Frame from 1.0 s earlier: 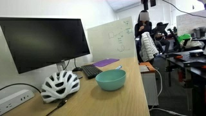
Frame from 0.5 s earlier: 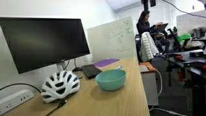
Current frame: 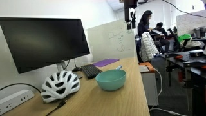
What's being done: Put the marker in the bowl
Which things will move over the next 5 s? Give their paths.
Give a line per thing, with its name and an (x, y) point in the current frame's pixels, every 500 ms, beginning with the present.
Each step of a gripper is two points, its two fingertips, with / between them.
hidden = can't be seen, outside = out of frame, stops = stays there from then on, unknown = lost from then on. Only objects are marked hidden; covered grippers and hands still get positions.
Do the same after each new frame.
blue and white marker: (117, 69) (117, 69) (117, 69) (117, 69) (117, 69) (117, 69) (117, 69) (117, 69) (117, 68) (114, 66) (111, 63)
gripper: (133, 28)/(130, 29) (124, 42)/(118, 46) (121, 53)/(120, 58) (120, 54)/(120, 59) (116, 59)/(119, 63) (111, 65)/(118, 68) (112, 67)/(121, 67) (114, 72)/(122, 71) (114, 71)/(117, 71) (112, 68)/(114, 68) (107, 64)/(109, 63)

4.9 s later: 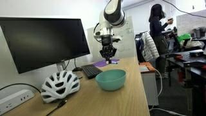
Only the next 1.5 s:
blue and white marker: (112, 63) (107, 63) (111, 69) (113, 79)
gripper: (108, 64)/(110, 64) (103, 63)/(106, 63) (107, 71)/(110, 70) (105, 73)/(115, 72)

